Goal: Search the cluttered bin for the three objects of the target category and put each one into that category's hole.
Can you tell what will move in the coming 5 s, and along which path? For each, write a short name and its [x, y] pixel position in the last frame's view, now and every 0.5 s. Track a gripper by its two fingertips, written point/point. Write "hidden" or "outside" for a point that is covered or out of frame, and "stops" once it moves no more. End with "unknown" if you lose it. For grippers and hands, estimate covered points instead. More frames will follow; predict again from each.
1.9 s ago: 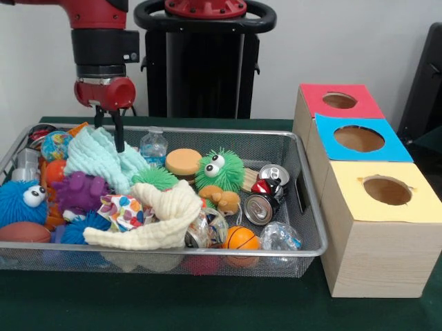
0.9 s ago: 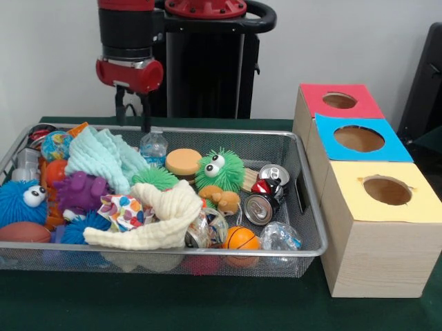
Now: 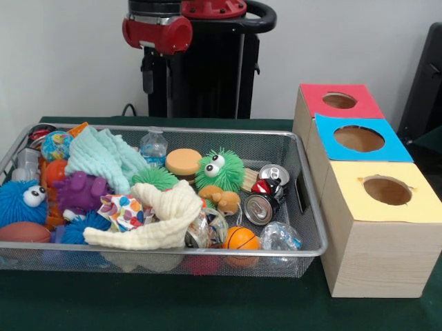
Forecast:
gripper: [166, 96]/[148, 91] [181, 106]/[163, 102] [210, 126]/[191, 124] [214, 131]/[195, 128] [213, 135]/[194, 132] [219, 156]/[199, 153] [224, 175]/[204, 171] [245, 174]/[224, 171] [279, 169]/[255, 168] [272, 158]/[247, 160] [247, 140]/[222, 144]

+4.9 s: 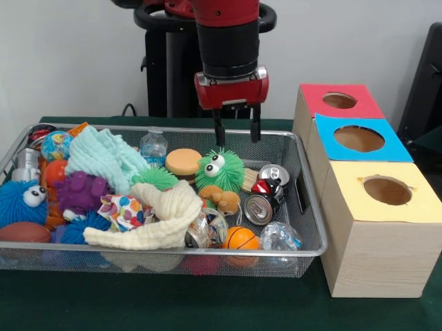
gripper: [251, 143]/[226, 147] [256, 136]/[231, 141] [260, 138]/[235, 144] [246, 138]/[221, 144] [241, 137]/[216, 143] [260, 143]/[237, 150] [260, 167]/[238, 175] [243, 184]/[222, 194] [238, 188]/[216, 197] [238, 188]/[216, 197] [223, 189]/[200, 198]

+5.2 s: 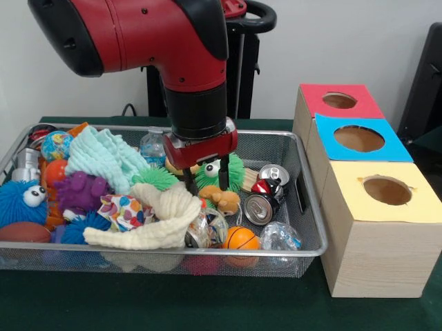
gripper: [220, 190]/[198, 199] [219, 188]/[199, 197] [233, 179]/[214, 189] [242, 174]/[226, 184] [239, 173]/[222, 183] [236, 173]/[219, 183] [236, 173]/[219, 183] [240, 173]/[223, 183] [238, 172]/[222, 181] [233, 171]/[216, 180] [225, 175]/[207, 184]

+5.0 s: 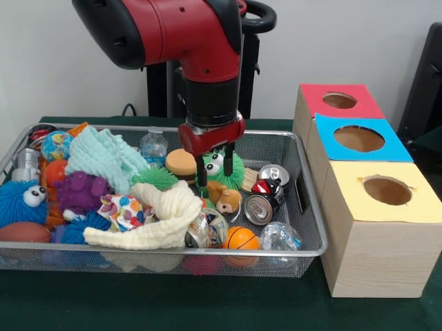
small brown plush bear: [224, 197] [224, 197] [227, 201] [228, 202] [227, 202] [220, 203] [219, 203] [222, 200] [222, 190] [226, 178] [225, 165]
gripper: [224, 176]/[207, 185] [223, 187]/[205, 195] [232, 196]/[214, 205] [235, 199]/[217, 208] [229, 200]/[212, 207] [214, 203]/[214, 203] [214, 203]/[214, 203] [219, 198]/[219, 198] [227, 184]/[227, 184] [232, 172]/[232, 172] [231, 161]/[231, 161]

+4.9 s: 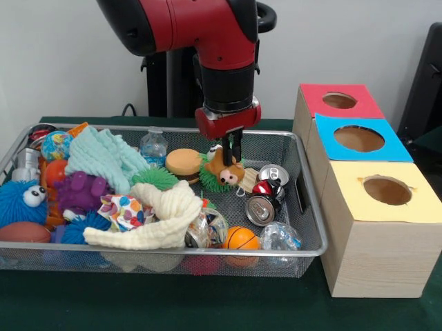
small brown plush bear: [226, 168] [222, 155] [219, 147] [226, 139] [244, 128] [266, 110] [279, 86] [271, 75] [266, 75] [282, 76] [297, 71]
gripper: [232, 164]/[232, 164] [229, 151]/[229, 151] [223, 144]/[223, 144] [230, 134]/[230, 134] [247, 125]/[247, 125] [274, 105]/[274, 105] [285, 84]/[285, 84] [275, 72]/[275, 72] [267, 73]/[267, 73] [282, 73]/[282, 73] [300, 70]/[300, 70]

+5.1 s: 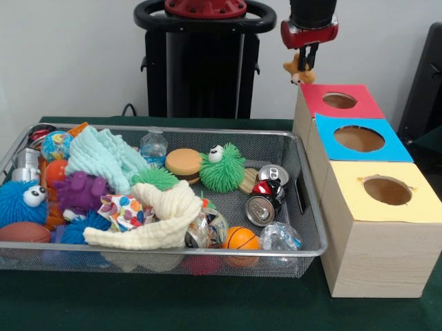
small brown plush bear: [300, 70] [308, 68] [312, 68] [313, 69] [314, 70] [317, 71] [320, 74] [321, 78] [325, 79] stops
gripper: [302, 69]/[302, 69] [311, 65]/[311, 65] [315, 65]/[315, 65] [315, 66]/[315, 66] [315, 66]/[315, 66] [319, 67]/[319, 67] [322, 70]/[322, 70] [323, 75]/[323, 75] [327, 79]/[327, 79] stops

